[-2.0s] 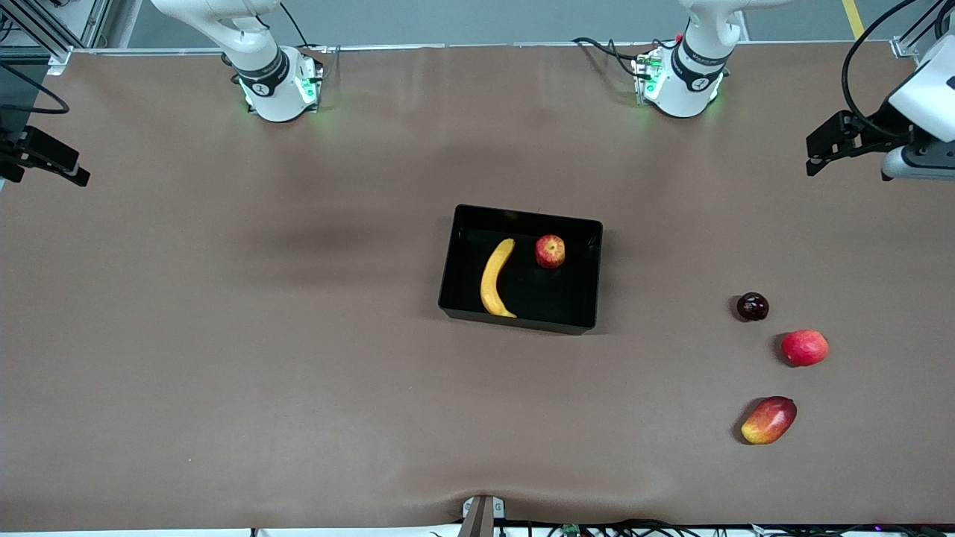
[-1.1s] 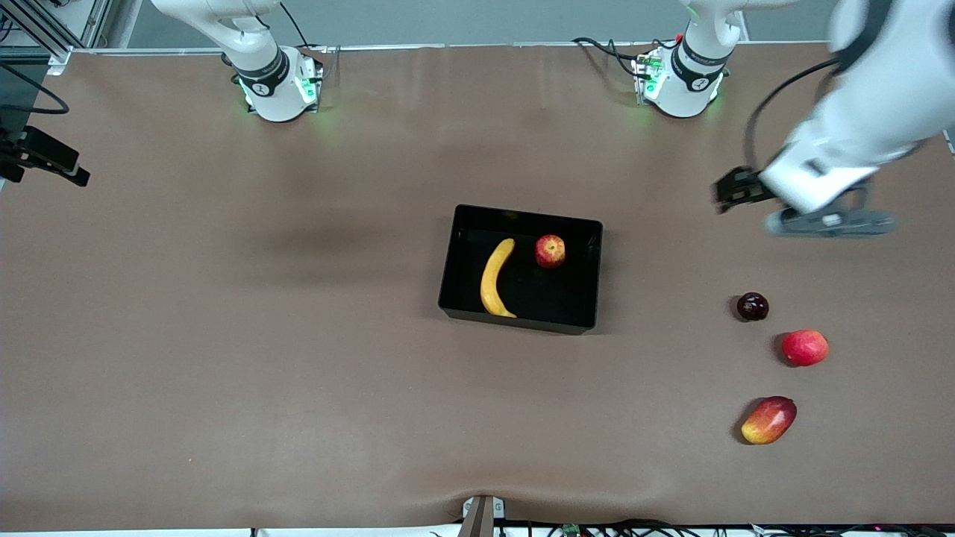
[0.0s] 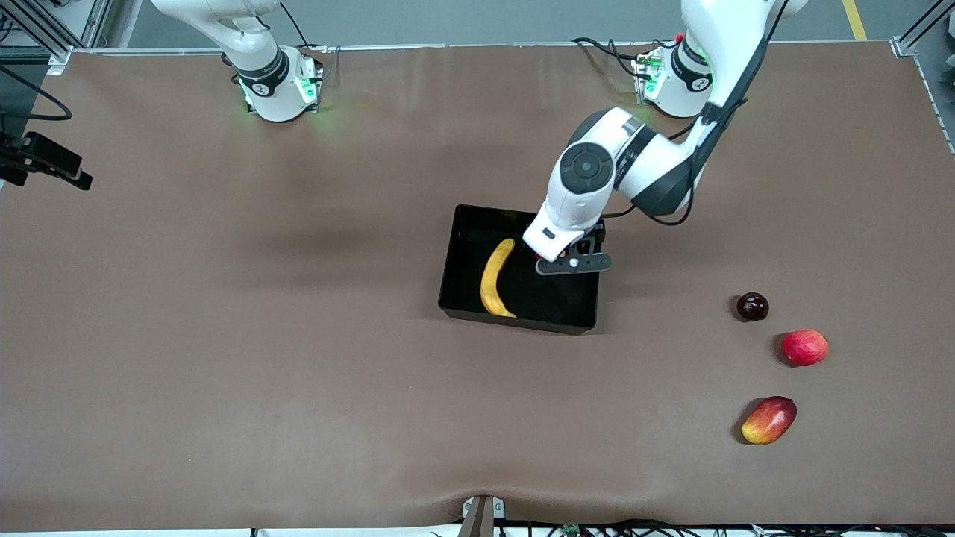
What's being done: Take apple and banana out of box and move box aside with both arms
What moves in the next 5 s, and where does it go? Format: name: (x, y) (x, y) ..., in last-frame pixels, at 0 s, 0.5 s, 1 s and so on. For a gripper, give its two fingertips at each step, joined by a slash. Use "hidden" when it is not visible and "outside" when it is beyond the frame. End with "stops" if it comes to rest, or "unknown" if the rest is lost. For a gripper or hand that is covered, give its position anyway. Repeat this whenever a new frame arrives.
red-yellow apple: (551, 251) hidden hidden (563, 251) (640, 287) (726, 329) (737, 346) (747, 363) stops
robot's left gripper: (538, 246)/(581, 243) (526, 252)/(566, 247) (536, 249)/(569, 245) (547, 251)/(576, 245) (639, 285)/(674, 279) (719, 334)/(752, 328) (722, 360)/(753, 356) (736, 363)/(765, 358) (724, 368)/(767, 360) (614, 318)/(661, 318) (491, 266)/(534, 265)

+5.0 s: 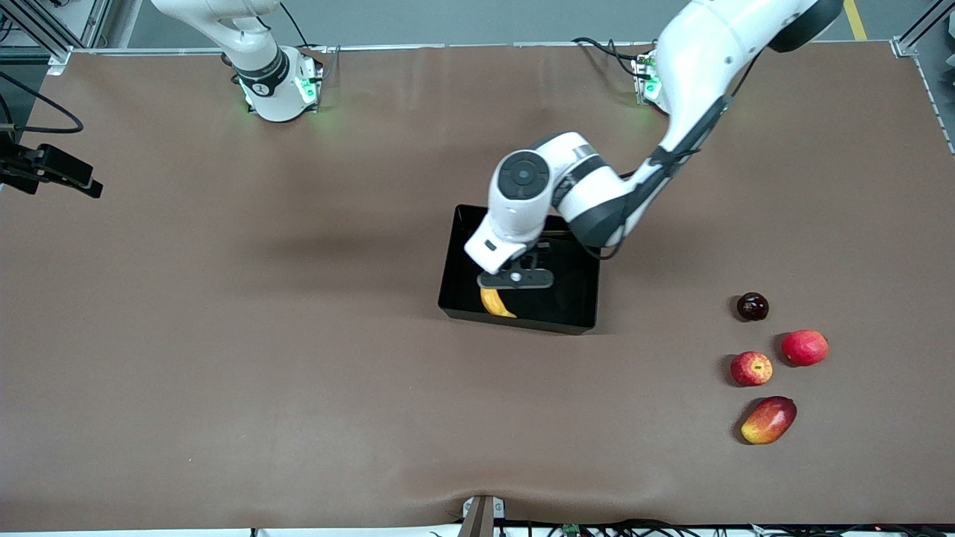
yellow banana: (495, 277) (495, 277) (495, 277) (517, 277) (613, 309) (696, 345) (690, 362) (697, 367) stops
black plastic box: (521, 268) (521, 268) (521, 268) (521, 268) (521, 268) (521, 268) (521, 268) (521, 268) (521, 268) (514, 268) (447, 275)
robot's left gripper: (486, 265)/(529, 264) (473, 271)/(513, 271) (478, 272)/(502, 272) (486, 269)/(502, 269) (575, 297)/(593, 297) (677, 339)/(694, 342) (672, 352)/(688, 356) (681, 355)/(704, 362) (696, 356)/(744, 368) (784, 315)/(848, 318) (830, 235)/(900, 230)
robot's right gripper: (38, 188)/(98, 192) (40, 190)/(99, 193) (53, 201)/(111, 205) (100, 220)/(154, 221) (203, 223)/(253, 225) (325, 232)/(373, 236) (394, 242)/(438, 246) (427, 246)/(468, 250) (442, 251)/(458, 252) (442, 253)/(445, 254) (367, 253)/(370, 254)

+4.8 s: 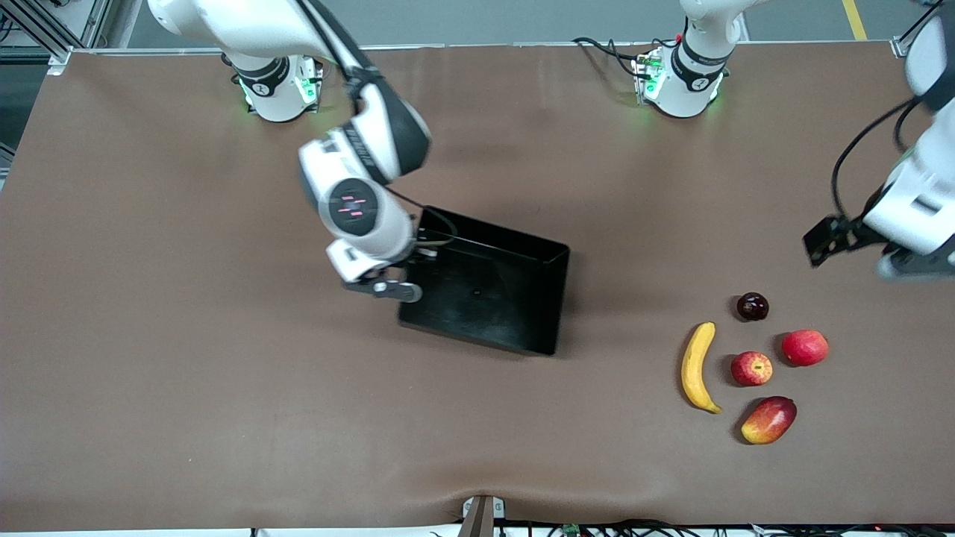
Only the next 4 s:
black plastic box: (485, 279) (407, 272) (305, 267) (253, 278) (238, 282) (230, 284) (222, 286) stops
robot's left gripper: (813, 265)/(881, 262) (826, 220)/(894, 216) (815, 205)/(882, 202) (803, 214)/(869, 213) (796, 223)/(861, 223) stops
robot's right gripper: (412, 257)/(414, 257) (323, 249)/(326, 249) (218, 241)/(220, 241) (177, 263)/(179, 263) (143, 270)/(145, 270) (137, 269)/(150, 270) (54, 290)/(101, 286) (55, 266)/(111, 265) (43, 192)/(102, 196)

